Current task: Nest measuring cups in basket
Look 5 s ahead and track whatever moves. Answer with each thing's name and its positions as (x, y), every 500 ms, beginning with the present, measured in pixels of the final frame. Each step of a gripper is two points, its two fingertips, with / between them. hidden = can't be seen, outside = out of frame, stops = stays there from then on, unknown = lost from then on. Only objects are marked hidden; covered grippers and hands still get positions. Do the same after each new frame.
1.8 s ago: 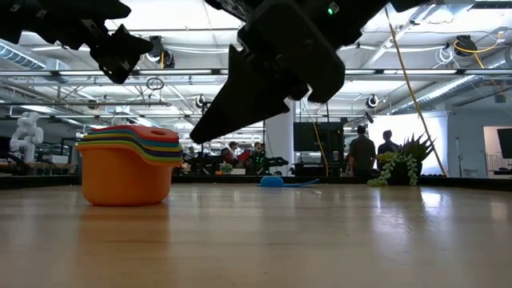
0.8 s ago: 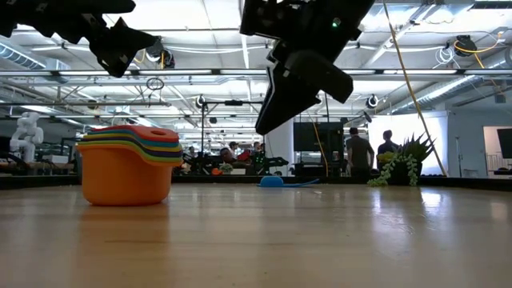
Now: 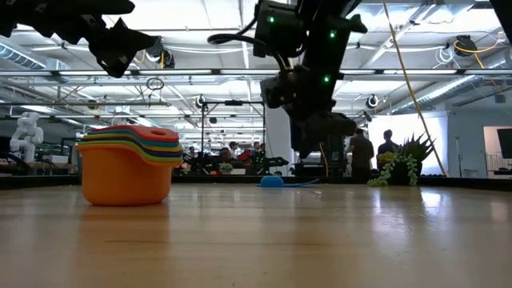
small blue measuring cup: (282, 182) (282, 182) (282, 182) (282, 182) (282, 182) (282, 182) (282, 182) (282, 182) (282, 182) (277, 177) (271, 171)
robot's left gripper: (152, 41)/(131, 9) (151, 45)/(129, 15) (158, 45)/(139, 17) (163, 47)/(146, 22) (163, 47)/(146, 23) (163, 46)/(147, 21) (164, 45)/(147, 20) (164, 45)/(147, 21) (164, 45)/(147, 21) (165, 41)/(148, 16) (165, 41)/(148, 16)
robot's right gripper: (300, 157)/(294, 148) (310, 181)/(301, 169) (345, 175)/(332, 160) (337, 170)/(324, 155) (333, 169)/(320, 154) (329, 167)/(317, 152) (326, 184)/(312, 168) (320, 187)/(308, 174) (318, 185)/(308, 174) (316, 186)/(310, 180) (306, 184)/(306, 183)

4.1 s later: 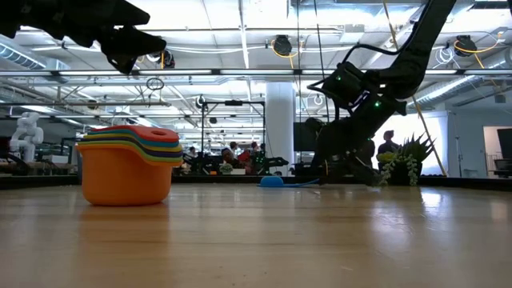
small blue measuring cup: (282, 182) (276, 176) (270, 169) (265, 152) (263, 96) (261, 48) (262, 24) (252, 5) hidden hidden hidden
robot's left gripper: (164, 45)/(147, 20) (165, 41)/(148, 16) (165, 41)/(148, 16) (165, 41)/(148, 16) (172, 32)/(159, 8) (176, 9)/outside (176, 10)/outside outside (219, 9)/outside outside outside
robot's right gripper: (318, 185)/(309, 174) (314, 188)/(310, 182) (306, 183)/(306, 183) (291, 157)/(291, 157) (289, 99)/(289, 99) (294, 50)/(294, 50) (311, 15)/(311, 15) outside outside outside outside

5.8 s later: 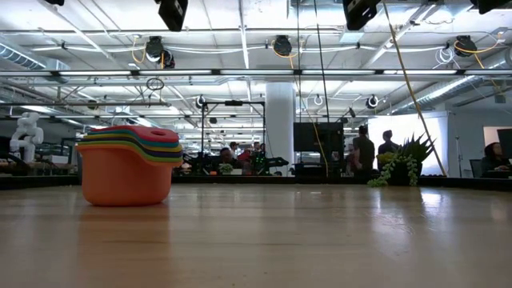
robot's right gripper: outside outside outside/(325, 10) outside outside outside outside outside outside outside outside

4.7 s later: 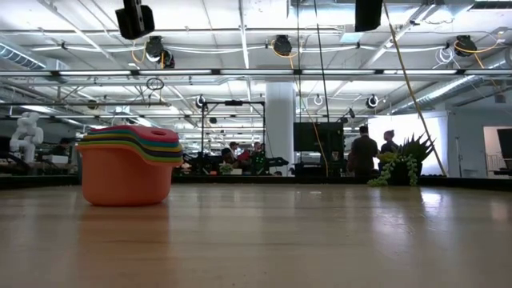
small blue measuring cup: hidden hidden hidden (215, 5) (184, 20) (152, 34) (138, 58) (135, 78) (135, 83) (135, 89) (135, 98)
robot's right gripper: outside outside outside outside outside outside (165, 7)/(165, 7) (154, 39)/(154, 39) (157, 49)/(157, 49) (158, 58)/(158, 58) (158, 65)/(159, 59)

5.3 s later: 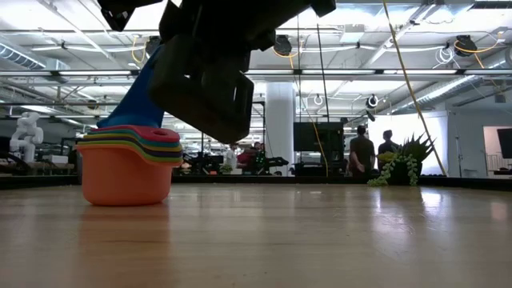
small blue measuring cup: (136, 106) (138, 99) (140, 93) (142, 87) (138, 94) (134, 100) (132, 109) (133, 128) stops
robot's left gripper: outside outside outside outside outside outside outside outside outside outside (166, 37)/(128, 39)
robot's right gripper: (156, 68)/(160, 57) (154, 62)/(154, 61) (160, 41)/(160, 41) (161, 48)/(161, 48) (157, 58)/(158, 55) (150, 63)/(153, 54) (134, 78)/(146, 56) (117, 85)/(140, 60) (103, 77)/(138, 47) (141, 23)/outside (205, 67)/(212, 25)

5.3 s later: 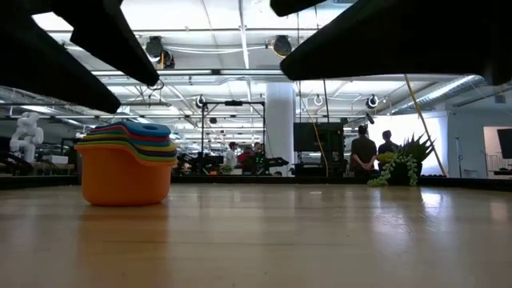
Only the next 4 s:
small blue measuring cup: (134, 131) (135, 131) (140, 132) (142, 132) (141, 132) (139, 131) (139, 131) (151, 131) (157, 132)
stack of colorful measuring cups: (126, 165) (127, 165) (128, 165) (129, 165) (128, 165) (128, 165) (132, 165) (138, 165) (142, 165)
robot's left gripper: (154, 79)/(116, 103) (156, 103)/(125, 130) (165, 107)/(138, 133) (113, 99)/(68, 121) (79, 125)/(49, 136) (96, 181)/(93, 182) (119, 179)/(118, 179) (149, 167)/(148, 168) (161, 168)/(160, 169)
robot's right gripper: (268, 62)/(264, 8) (272, 48)/outside (270, 48)/outside (215, 108)/(227, 74) (194, 167)/(198, 155) (179, 159)/(179, 157) (173, 159)/(173, 159) (209, 133)/(209, 133) (245, 93)/(245, 79)

